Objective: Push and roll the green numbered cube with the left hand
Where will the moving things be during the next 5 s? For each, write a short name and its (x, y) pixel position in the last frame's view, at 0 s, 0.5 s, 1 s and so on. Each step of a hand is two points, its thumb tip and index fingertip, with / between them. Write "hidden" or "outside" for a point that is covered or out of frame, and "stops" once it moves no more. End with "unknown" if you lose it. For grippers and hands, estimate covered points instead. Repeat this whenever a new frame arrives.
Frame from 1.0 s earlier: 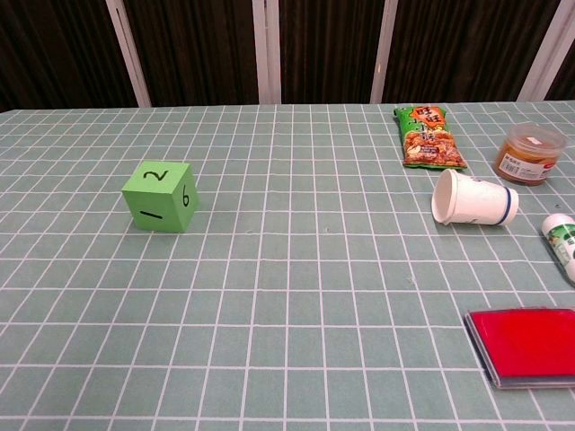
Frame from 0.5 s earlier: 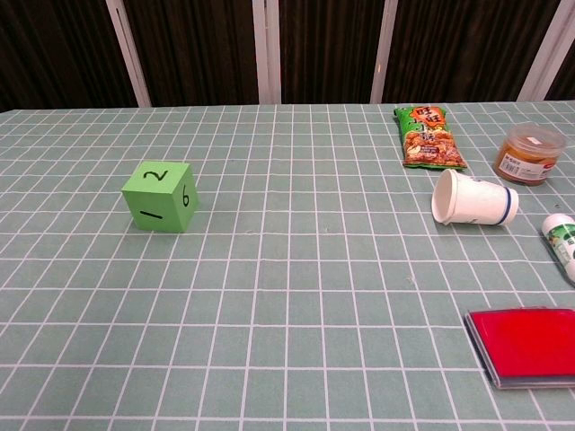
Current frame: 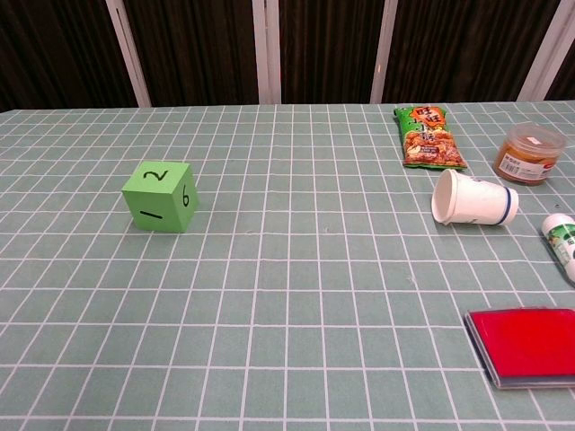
green numbered cube: (161, 196) (161, 196) (161, 196) (161, 196) (161, 196) (161, 196) (169, 198) (182, 200) (191, 201) (201, 197) (212, 192)
left robot hand: outside outside (11, 152)/(61, 158) (36, 167)/(82, 173) (59, 176)/(102, 183) (80, 186)/(121, 190) (95, 197)/(137, 203) (116, 207)/(160, 215) (141, 212)/(183, 218) (166, 202)/(205, 207) (189, 195)/(224, 197)

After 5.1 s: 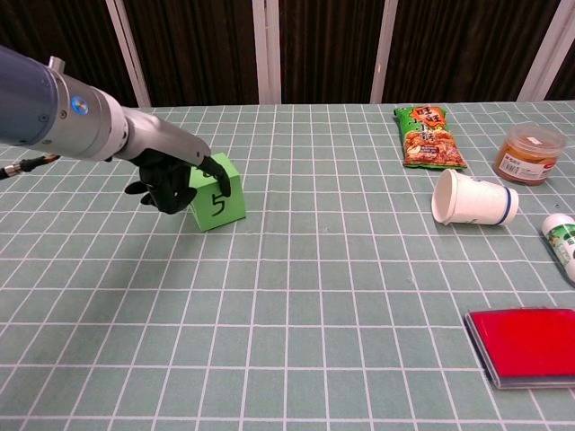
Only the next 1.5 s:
green numbered cube: (214, 191) (209, 182) (206, 174) (207, 176)
left robot hand: (193, 193)/(227, 195) (198, 175)/(227, 176) (202, 164)/(228, 163) (236, 141)/(263, 130)

